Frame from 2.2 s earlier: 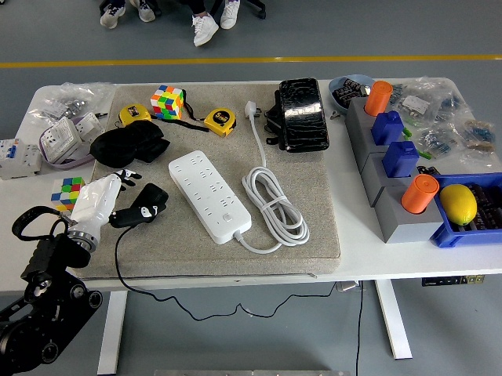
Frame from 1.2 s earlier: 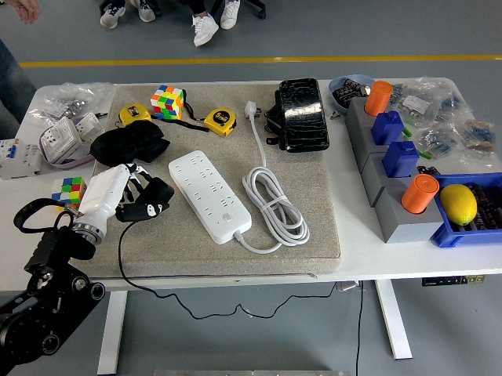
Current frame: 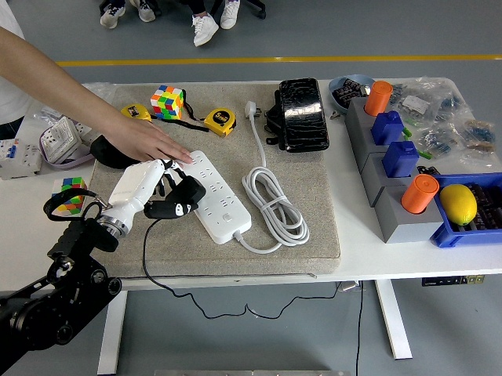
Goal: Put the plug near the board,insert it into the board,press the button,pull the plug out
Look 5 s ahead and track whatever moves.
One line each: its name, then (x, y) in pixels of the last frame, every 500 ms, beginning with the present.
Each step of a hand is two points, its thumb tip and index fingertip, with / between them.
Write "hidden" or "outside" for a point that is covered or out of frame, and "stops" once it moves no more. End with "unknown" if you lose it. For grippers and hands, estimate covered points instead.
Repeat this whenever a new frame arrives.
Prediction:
white and black robot hand: (197, 206)/(186, 179) (191, 210)/(180, 183) (193, 211)/(182, 184) (196, 206)/(185, 175) (202, 210)/(190, 174) (211, 225)/(197, 186) (217, 224)/(202, 184) (223, 218)/(208, 179) (227, 212)/(211, 173) (235, 220)/(224, 182) (234, 248)/(233, 209)

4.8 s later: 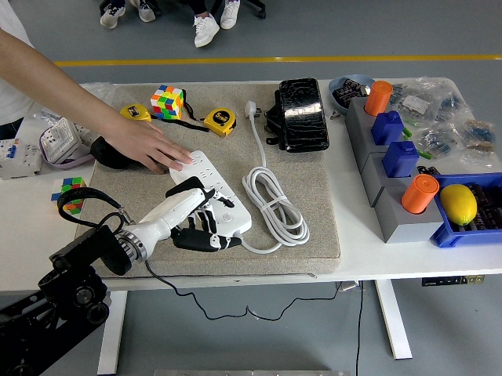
white and black robot hand: (240, 241)/(233, 206) (225, 257)/(232, 214) (216, 262)/(230, 217) (220, 258)/(232, 212) (236, 217)/(239, 186) (221, 183)/(216, 170) (217, 179)/(212, 167) (225, 182)/(220, 166) (230, 215)/(232, 188) (219, 251)/(230, 212) (216, 258)/(228, 218)

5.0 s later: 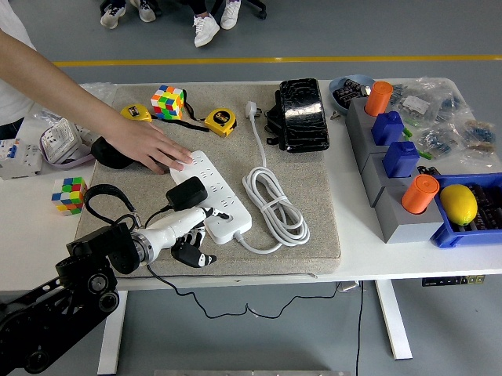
black power adapter plug: (187, 194) (187, 194) (187, 194) (187, 194) (187, 194) (187, 190) (169, 179) (146, 191) (145, 199) stops
white and black robot hand: (216, 258)/(228, 218) (227, 222)/(235, 183) (203, 196)/(203, 164) (197, 204)/(187, 170) (199, 205)/(186, 179) (200, 199)/(186, 177) (182, 188)/(167, 165) (159, 198)/(143, 177) (158, 202)/(141, 178) (158, 183)/(133, 150) (93, 150)/(86, 124)
human hand: (162, 132)/(191, 155) (162, 132)/(191, 155) (162, 132)/(191, 155) (162, 132)/(191, 155) (162, 132)/(191, 155) (162, 132)/(191, 155) (154, 123)/(180, 144) (105, 74)/(118, 87) (33, 39)/(42, 42) outside outside

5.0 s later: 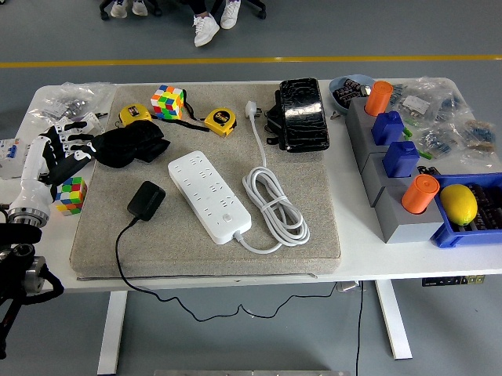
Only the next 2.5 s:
white and black robot hand: (93, 150)/(86, 124) (78, 128)/(64, 118) (73, 121)/(60, 111) (73, 117)/(60, 107) stops

